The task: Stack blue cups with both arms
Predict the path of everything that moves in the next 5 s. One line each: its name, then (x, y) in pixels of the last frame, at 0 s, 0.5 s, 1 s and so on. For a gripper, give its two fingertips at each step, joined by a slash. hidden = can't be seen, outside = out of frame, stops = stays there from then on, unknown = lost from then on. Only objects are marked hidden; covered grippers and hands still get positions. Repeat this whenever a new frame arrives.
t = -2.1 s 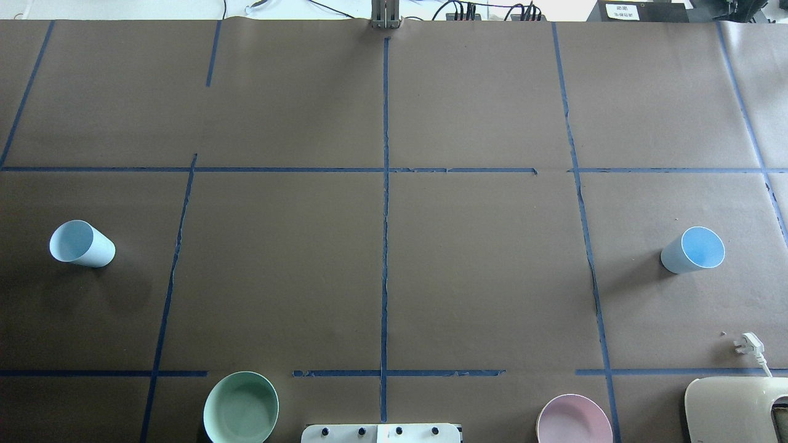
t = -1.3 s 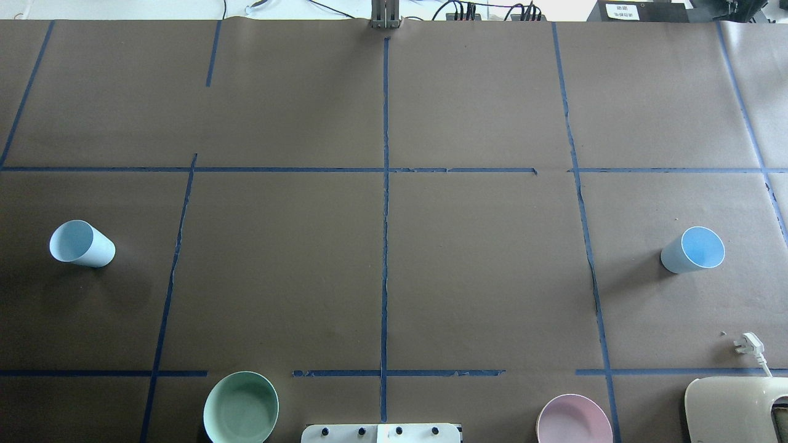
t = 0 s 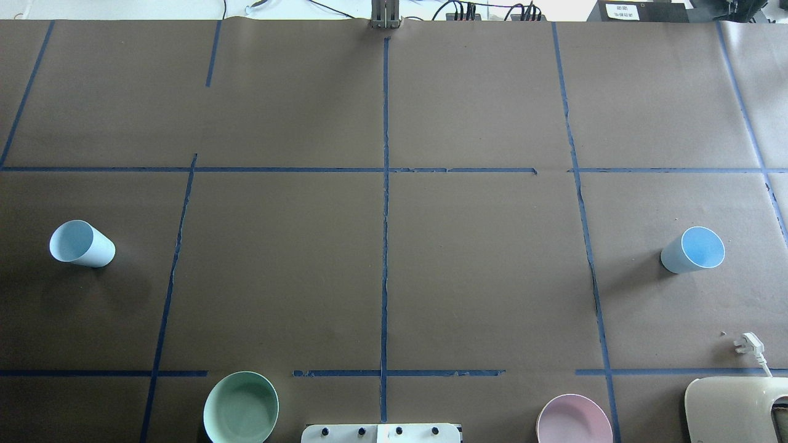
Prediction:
pale blue cup: (83, 244) (83, 244) (83, 244) (83, 244) (83, 244) (83, 244) (102, 230) (235, 210) (344, 211) (385, 220) (389, 220)
robot's left gripper: outside outside outside outside/(24, 210) (15, 236)/(59, 238) (38, 250)/(79, 252) (80, 241)/(85, 241) (205, 201)/(206, 201) (352, 219)/(354, 218) (370, 226)/(371, 226) (362, 221)/(385, 218)

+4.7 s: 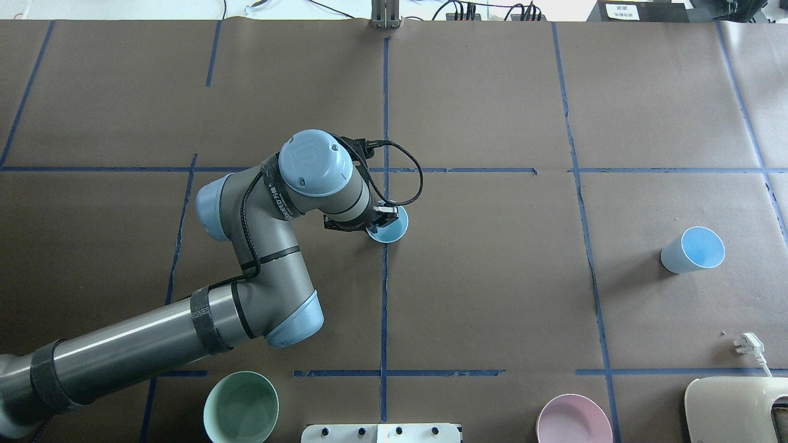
blue cup: (693, 250) (693, 250) (693, 250) (693, 250) (693, 250) (684, 244) (632, 208) (554, 190) (449, 191) (397, 194) (381, 192)
robot's left gripper: (371, 227)/(373, 227) (354, 208)/(388, 203) (319, 168)/(367, 157) (315, 162)/(363, 151) (314, 162)/(362, 150) (301, 164)/(350, 152) (278, 147)/(326, 133) (245, 140)/(293, 127) (234, 141)/(283, 129) stops
robot's right gripper: outside (787, 191)/outside (732, 217)/(771, 215) (712, 234)/(751, 236) (698, 250)/(737, 249) (699, 257)/(717, 256) (660, 230)/(661, 230) (557, 174)/(558, 175) (465, 196)/(467, 196) (412, 198)/(414, 198) (400, 197)/(402, 198)

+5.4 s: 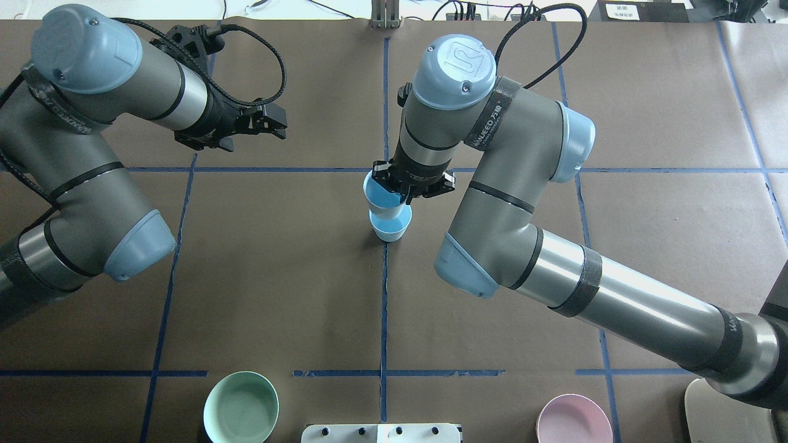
blue cup: (385, 194) (391, 199) (390, 213) stops
robot's left gripper: (235, 145)/(282, 133) (235, 145)/(282, 133) (235, 144)/(282, 132) (187, 144)/(234, 139) (24, 118)/(70, 129) outside outside outside outside outside outside
robot's right gripper: (404, 199)/(405, 200) (409, 201)/(411, 201) (395, 199)/(426, 204) (458, 179)/(508, 189) (626, 141)/(676, 143) (776, 132)/outside outside outside outside stops

